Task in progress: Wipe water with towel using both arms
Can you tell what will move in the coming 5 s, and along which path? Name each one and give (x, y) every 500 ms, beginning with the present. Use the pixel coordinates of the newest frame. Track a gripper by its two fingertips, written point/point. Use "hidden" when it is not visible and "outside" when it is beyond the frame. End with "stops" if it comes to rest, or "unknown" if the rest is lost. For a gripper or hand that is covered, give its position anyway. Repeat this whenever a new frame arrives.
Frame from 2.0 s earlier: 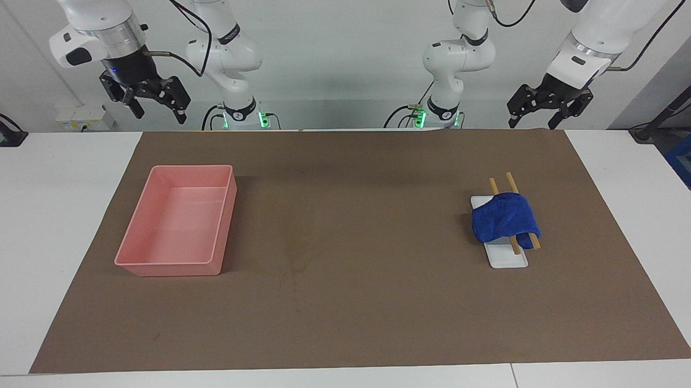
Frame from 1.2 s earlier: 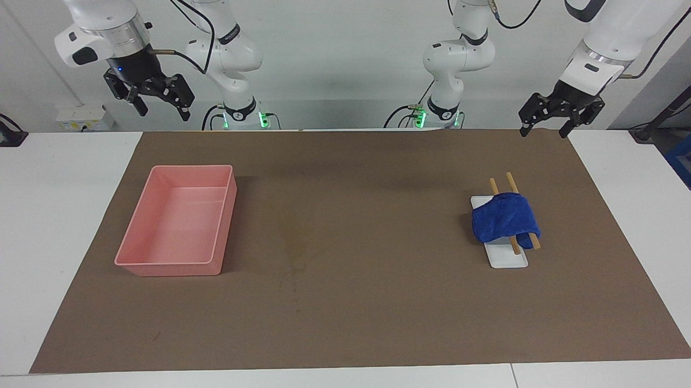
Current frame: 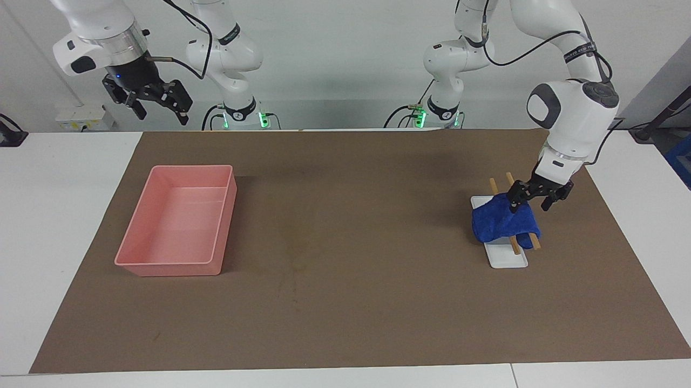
robot's left gripper: (514, 213)/(544, 210) (513, 219)/(540, 217) (517, 220)/(533, 219) (521, 219)/(530, 219) (521, 219)/(530, 218) (521, 219)/(530, 218) (521, 219)/(530, 218) (521, 219)/(530, 218) (527, 218)/(537, 217) (528, 218)/(538, 217) (518, 219)/(542, 217)

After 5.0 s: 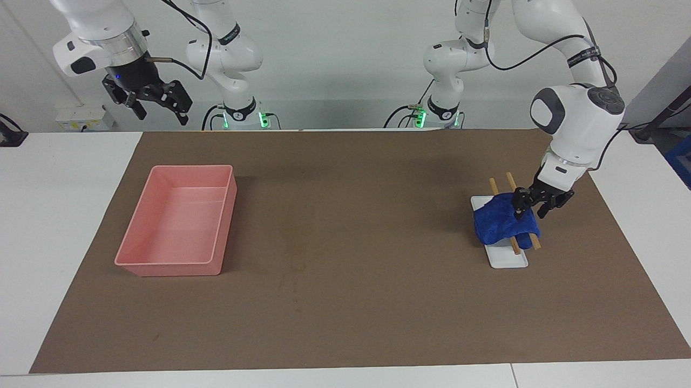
blue towel: (505, 219) (506, 220) (512, 211) (476, 189) (420, 171) (373, 169) (360, 163) (349, 143) (343, 138) (342, 142) (345, 143)
robot's left gripper: (519, 219)/(541, 217) (529, 218)/(532, 218) (528, 205)/(530, 205) (503, 181)/(504, 180) (444, 163)/(443, 161) (400, 157)/(398, 154) (386, 152)/(385, 149) (369, 133)/(369, 131) (362, 127)/(362, 124) (360, 129)/(359, 127) (355, 127)/(355, 125)
robot's right gripper: (145, 116)/(184, 122) (145, 117)/(184, 122) (145, 117)/(184, 122) (146, 117)/(186, 122) (186, 116)/(224, 113) (267, 124)/(305, 109) (309, 138)/(338, 117) (317, 148)/(335, 122) (323, 148)/(336, 122) (337, 142)/(345, 116) (350, 145)/(356, 130)

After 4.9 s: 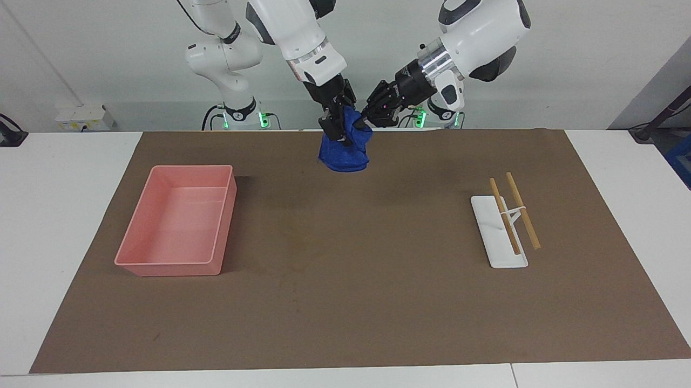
blue towel: (345, 143) (342, 143) (333, 151) (299, 163) (282, 187) (281, 202) (284, 209) (287, 214) (291, 225) (297, 240) (303, 256)
robot's left gripper: (355, 127)/(355, 125) (357, 128)/(356, 125) (376, 142)/(374, 125) (455, 177)/(443, 156) (508, 182)/(509, 170) (538, 184)/(557, 176) (523, 173)/(558, 169) (514, 135)/(551, 135) (512, 133)/(548, 133) (511, 132)/(548, 132) (519, 132)/(555, 132)
robot's right gripper: (350, 146)/(357, 126) (348, 146)/(351, 138) (338, 153)/(341, 147) (304, 163)/(309, 157) (281, 187)/(287, 183) (280, 206)/(286, 202) (284, 215)/(290, 212) (286, 221)/(292, 217) (290, 233)/(296, 230) (296, 251)/(302, 247) (303, 269)/(309, 265)

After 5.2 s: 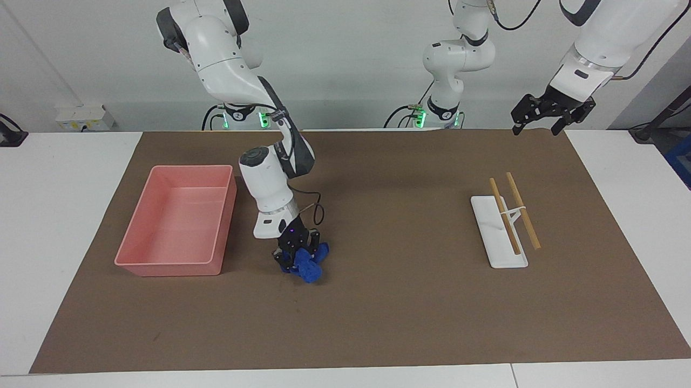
blue towel: (306, 262) (307, 272) (274, 237) (210, 207) (188, 214) (192, 222) (192, 232) stops
robot's right gripper: (305, 271)/(311, 268) (307, 279)/(314, 275) (273, 242)/(281, 238) (206, 211)/(215, 208) (182, 217)/(190, 215) (187, 224)/(196, 223) (170, 224)/(201, 220) (162, 210)/(196, 209) (168, 157)/(204, 161) (168, 134)/(206, 140) (166, 123)/(205, 129)

